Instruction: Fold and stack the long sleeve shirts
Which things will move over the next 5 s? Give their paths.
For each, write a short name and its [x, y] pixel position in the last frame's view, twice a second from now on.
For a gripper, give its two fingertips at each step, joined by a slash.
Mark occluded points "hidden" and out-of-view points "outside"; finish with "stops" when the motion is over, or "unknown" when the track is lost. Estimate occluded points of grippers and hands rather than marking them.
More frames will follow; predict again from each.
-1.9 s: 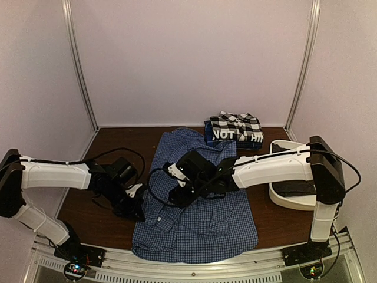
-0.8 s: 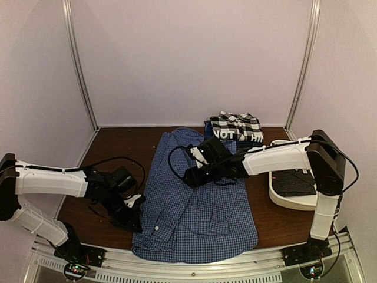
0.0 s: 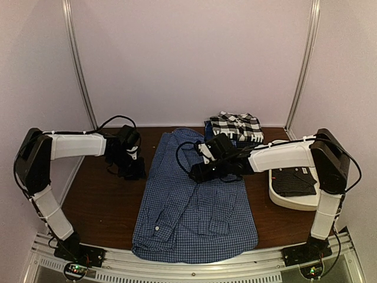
blue checked long sleeve shirt: [194, 202] [194, 202] [189, 205] [172, 204] [163, 198] [161, 195] [161, 195] [161, 195] [161, 196] [166, 203] [166, 203]
robot's left gripper: [139, 179]/[146, 178] [150, 177]/[152, 177] [143, 183]/[143, 183] [123, 186]/[123, 186] [122, 172]/[122, 172] [115, 157]/[124, 156] [173, 174]/[181, 175] [187, 196]/[195, 197] [187, 198]/[195, 200] [191, 209]/[198, 211] [187, 198]/[195, 201]
robot's right gripper: [190, 176]/[202, 172] [194, 174]/[206, 171] [199, 169]/[211, 167] [205, 169]/[217, 168] [205, 186]/[217, 183] [212, 150]/[220, 151] [208, 143]/[210, 143] [211, 148]/[212, 148] [217, 147]/[218, 148] [228, 146]/[229, 146] [225, 145]/[232, 147]

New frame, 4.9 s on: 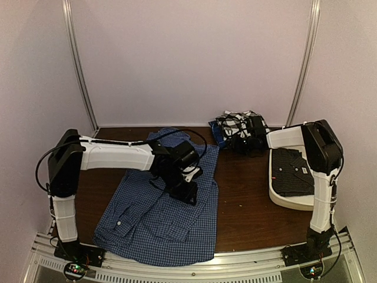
blue checked long sleeve shirt: [166, 203] [166, 203] [166, 203] [166, 202] [165, 206] [164, 207] [165, 206] [172, 202] [175, 200] stops
robot's left gripper: [187, 202]/[195, 204] [174, 181]/[182, 183] [172, 177]/[179, 178] [173, 181]/[180, 182] [170, 188]/[177, 189] [168, 193]/[174, 194] [168, 193]/[174, 195] [181, 182]/[187, 183] [181, 178]/[188, 179] [186, 180]/[194, 183] [187, 221]/[195, 227]
robot's right gripper: [227, 146]/[233, 148] [215, 145]/[223, 148] [218, 145]/[218, 145] [223, 144]/[227, 145] [218, 132]/[224, 132] [193, 150]/[197, 150] [194, 152]/[198, 152] [203, 141]/[208, 142] [201, 126]/[212, 127] [218, 133]/[231, 134] [221, 153]/[235, 153]

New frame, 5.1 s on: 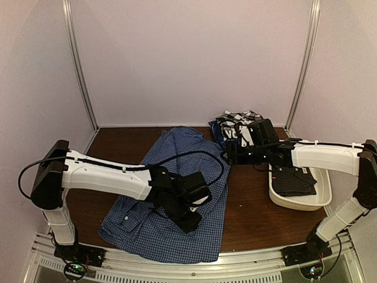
blue checked long sleeve shirt: [175, 200] [175, 200] [175, 200] [175, 200] [175, 200] [175, 200] [175, 199] [172, 194] [168, 193] stops
robot's left gripper: [187, 222]/[195, 229] [187, 227]/[196, 235] [189, 227]/[191, 229] [189, 228]/[194, 232] [189, 230]/[195, 235] [190, 220]/[190, 220] [167, 159]/[167, 159] [147, 118]/[147, 118] [137, 113]/[137, 113] [124, 137]/[124, 137] [125, 151]/[125, 151]
robot's right gripper: [221, 155]/[235, 155] [224, 161]/[239, 161] [225, 162]/[239, 163] [226, 163]/[240, 164] [226, 166]/[241, 167] [226, 167]/[241, 168] [226, 168]/[240, 169] [217, 167]/[231, 168] [215, 159]/[228, 161] [210, 151]/[217, 152] [201, 144]/[205, 144]

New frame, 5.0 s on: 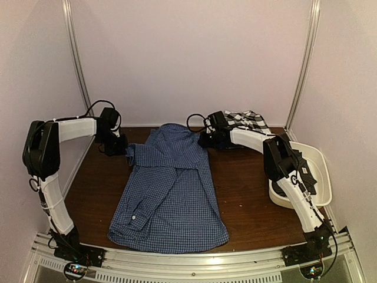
blue checked long sleeve shirt: [168, 194] [170, 192] [170, 190] [170, 190] [170, 190] [167, 188] [162, 185] [159, 185] stops
robot's left gripper: [126, 154]/[126, 154] [128, 129]/[128, 129] [139, 109]/[139, 109] [143, 103]/[143, 103] [143, 101]/[143, 101] [145, 94]/[145, 94] [136, 81]/[136, 81] [133, 87]/[133, 87] [132, 85]/[132, 85] [131, 86]/[131, 86] [132, 90]/[132, 90]
robot's right gripper: [200, 142]/[205, 143] [205, 137]/[218, 139] [215, 161]/[230, 162] [222, 209]/[234, 207] [221, 230]/[227, 229] [209, 227]/[209, 227] [178, 229]/[178, 229] [165, 228]/[165, 228] [161, 227]/[161, 227] [157, 227]/[158, 227] [150, 226]/[159, 223]

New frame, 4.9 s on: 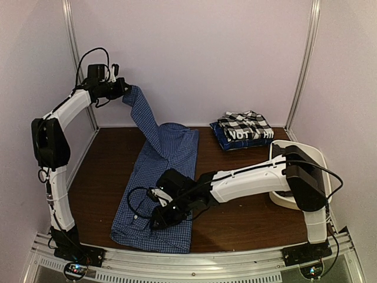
blue checked long sleeve shirt: [158, 185] [158, 187] [157, 187] [155, 186] [153, 184] [153, 185] [153, 187] [153, 188] [155, 190] [157, 191] [159, 193]
robot's left gripper: [131, 88]/[131, 88] [132, 99]/[132, 99] [122, 102]/[122, 102] [114, 115]/[114, 115] [104, 115]/[104, 115] [100, 122]/[100, 122] [101, 133]/[101, 133] [107, 133]/[107, 133] [129, 127]/[129, 127] [140, 132]/[140, 132] [156, 163]/[156, 163]
robot's right gripper: [151, 227]/[158, 225] [176, 160]/[183, 161] [186, 143]/[190, 144] [188, 140]/[192, 142] [187, 140]/[191, 141] [187, 140]/[190, 142] [177, 147]/[180, 149] [163, 159]/[164, 159] [166, 160]/[167, 161] [168, 154]/[169, 156] [193, 130]/[195, 131]

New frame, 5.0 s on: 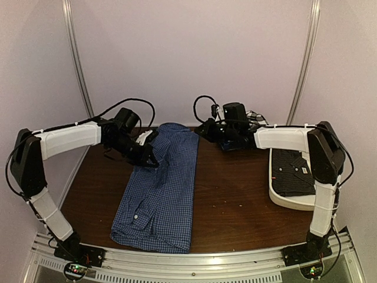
robot's left gripper: [157, 166]/[157, 166] [170, 180]/[170, 180] [170, 177]/[180, 177] [152, 175]/[163, 173] [138, 172]/[149, 167] [137, 174]/[147, 169] [137, 174]/[146, 170] [137, 175]/[147, 171] [137, 176]/[147, 172] [138, 175]/[148, 171] [141, 173]/[150, 169]
robot's right gripper: [194, 131]/[196, 132] [202, 139]/[205, 140] [199, 147]/[203, 148] [180, 181]/[189, 177] [177, 196]/[185, 189] [179, 193]/[181, 190] [173, 193]/[174, 193] [168, 216]/[169, 215] [161, 220]/[162, 220] [161, 225]/[163, 224] [160, 204]/[168, 201]

